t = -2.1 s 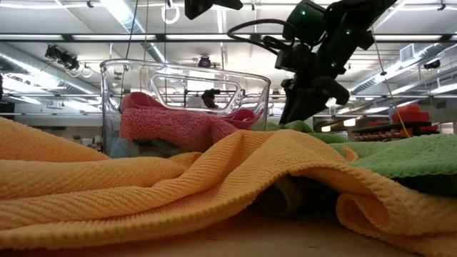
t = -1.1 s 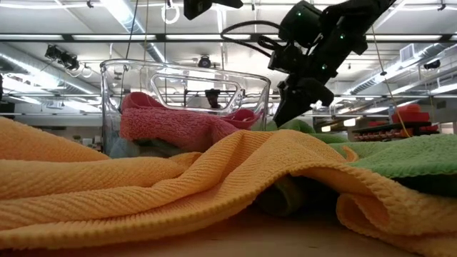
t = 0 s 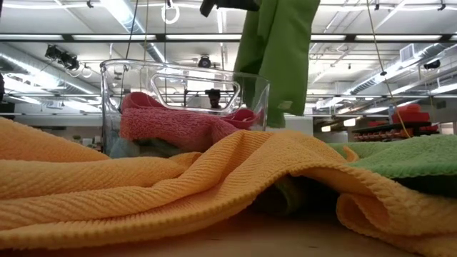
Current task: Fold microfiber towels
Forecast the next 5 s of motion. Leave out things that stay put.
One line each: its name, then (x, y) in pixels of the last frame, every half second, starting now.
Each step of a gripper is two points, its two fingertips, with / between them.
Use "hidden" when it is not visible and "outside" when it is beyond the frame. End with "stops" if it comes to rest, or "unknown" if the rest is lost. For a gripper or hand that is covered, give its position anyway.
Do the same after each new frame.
green microfiber towel with tag: (275, 56) (272, 50) (269, 45) (274, 40) (275, 39) (271, 37) (285, 44) (271, 90) (268, 93) stops
robot's left gripper: (261, 8)/outside outside outside outside outside outside outside outside outside outside outside
robot's right gripper: outside outside outside outside outside outside outside outside/(281, 6) (278, 32)/(274, 45) (284, 38)/(276, 48) (294, 88)/(285, 91)

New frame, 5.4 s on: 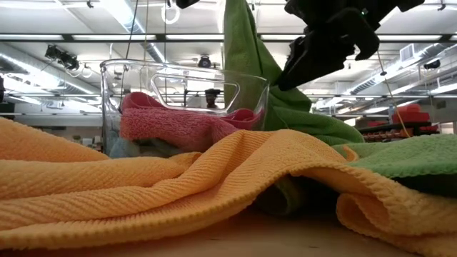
green microfiber towel with tag: (269, 94) (268, 95) (266, 96) (271, 83) (279, 61) (281, 51) (286, 64) (295, 75) (293, 85) (313, 92) (316, 79)
robot's left gripper: outside outside outside outside outside outside outside (250, 3)/(250, 3) (249, 21)/(249, 21) (262, 29)/(262, 29) (271, 11)/(271, 9)
robot's right gripper: (282, 90)/(277, 90) (270, 105)/(269, 103) (261, 93)/(261, 93) (281, 27)/(281, 28) outside outside outside outside (338, 22)/(337, 23) (390, 52)/(386, 54) (377, 33)/(374, 35)

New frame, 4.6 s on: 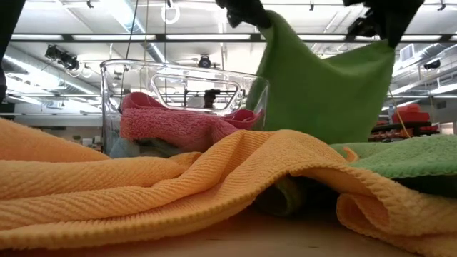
green microfiber towel with tag: (318, 93) (316, 76) (313, 59) (273, 66) (234, 74) (244, 80) (259, 81) (258, 81) (262, 81) (270, 78) (271, 79)
robot's left gripper: (270, 26)/(270, 25) outside outside outside outside outside outside outside outside outside outside
robot's right gripper: (394, 48)/(391, 50) (370, 21)/(368, 23) outside outside outside outside outside outside (268, 42)/(263, 60) (270, 36)/(264, 55) outside

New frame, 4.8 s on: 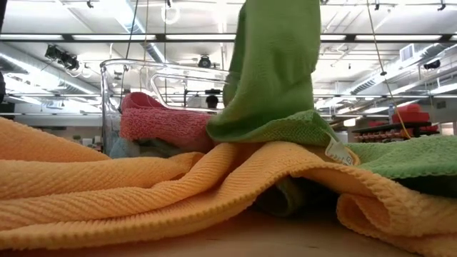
green microfiber towel with tag: (275, 77) (270, 80) (260, 77) (263, 75) (265, 73) (267, 73) (267, 76) stops
robot's right gripper: outside outside outside outside/(293, 18) (336, 4)/(320, 23) (348, 26)/(340, 34) (367, 32)/(361, 37) (349, 18)/(344, 23) (335, 24)/(320, 44) (332, 44)/(317, 59) (335, 68)/(334, 69)

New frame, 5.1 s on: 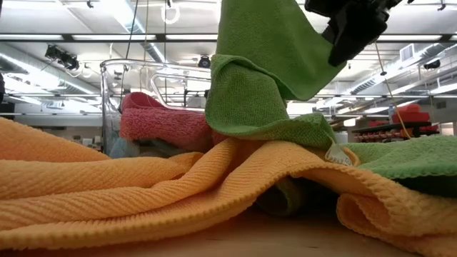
green microfiber towel with tag: (267, 77) (287, 69) (318, 76) (303, 70) (314, 74) (325, 78) (320, 88) (299, 101) (295, 114) (295, 123) (294, 126)
robot's left gripper: outside outside outside outside outside (277, 3)/outside (277, 25)/(277, 22) (250, 68)/(250, 66) (240, 95)/(241, 93) (236, 109)/(237, 108) (231, 121)/(231, 120)
robot's right gripper: (332, 66)/(332, 67) (353, 12)/(352, 13) outside (346, 25)/(346, 25) (351, 23)/(351, 23) (394, 41)/(394, 41) (379, 48)/(379, 48) (349, 91)/(349, 92) (341, 101)/(340, 101) (341, 103)/(340, 103) (331, 116)/(330, 116)

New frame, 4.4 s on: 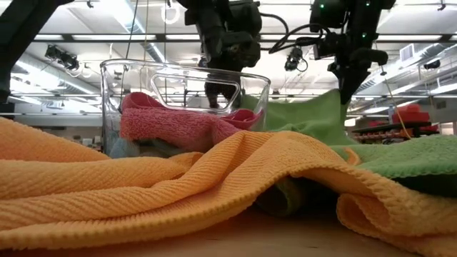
green microfiber towel with tag: (296, 123) (294, 125) (292, 128) (292, 130) (294, 132) (295, 134) (296, 135) (296, 137) (296, 139) stops
robot's left gripper: (239, 106)/(239, 105) (233, 119)/(233, 119) (226, 123)/(227, 123) (220, 125)/(220, 125) (225, 137)/(225, 137) (226, 143)/(226, 143) (223, 144)/(227, 141) (224, 144)/(228, 141) (226, 143)/(229, 140) (242, 142)/(246, 139) (239, 142)/(243, 140)
robot's right gripper: (343, 104)/(343, 104) (334, 114)/(334, 114) (326, 119)/(326, 118) (322, 117)/(321, 117) (325, 118)/(325, 118) (323, 118)/(323, 118) (322, 117)/(322, 117) (322, 126)/(322, 126) (323, 132)/(323, 132) (321, 132)/(320, 132) (335, 135)/(332, 134)

